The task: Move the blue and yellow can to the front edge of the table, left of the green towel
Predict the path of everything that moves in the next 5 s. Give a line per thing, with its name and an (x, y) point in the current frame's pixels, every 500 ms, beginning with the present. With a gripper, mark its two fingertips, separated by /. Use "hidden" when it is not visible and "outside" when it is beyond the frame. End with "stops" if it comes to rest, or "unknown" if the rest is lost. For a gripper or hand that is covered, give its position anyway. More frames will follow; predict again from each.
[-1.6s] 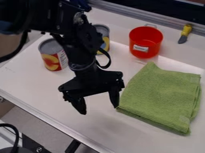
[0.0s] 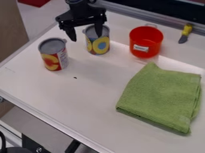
blue and yellow can: (97, 39) (97, 39) (97, 39) (97, 40) (98, 41) (98, 45) (99, 54) (101, 63) (101, 73) (100, 85) (98, 96)
black robot gripper: (74, 41)/(100, 36) (78, 28)/(101, 23) (80, 23)/(102, 18) (82, 27)/(103, 23) (84, 32)/(105, 28) (85, 40)/(107, 35) (86, 47)/(109, 43) (87, 55)/(113, 53) (88, 65)/(114, 64) (86, 75)/(114, 76) (85, 86)/(114, 87)

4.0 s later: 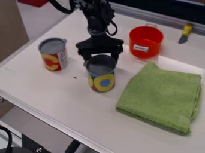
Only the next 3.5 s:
blue and yellow can: (101, 73) (100, 85) (98, 96) (99, 105) (100, 111) (101, 116) stops
black robot gripper: (88, 65)/(114, 64) (86, 75)/(114, 76) (85, 86)/(114, 87) (84, 94)/(115, 95) (85, 100)/(116, 100) (86, 104)/(117, 103) (83, 87)/(112, 84) (76, 67)/(103, 65)

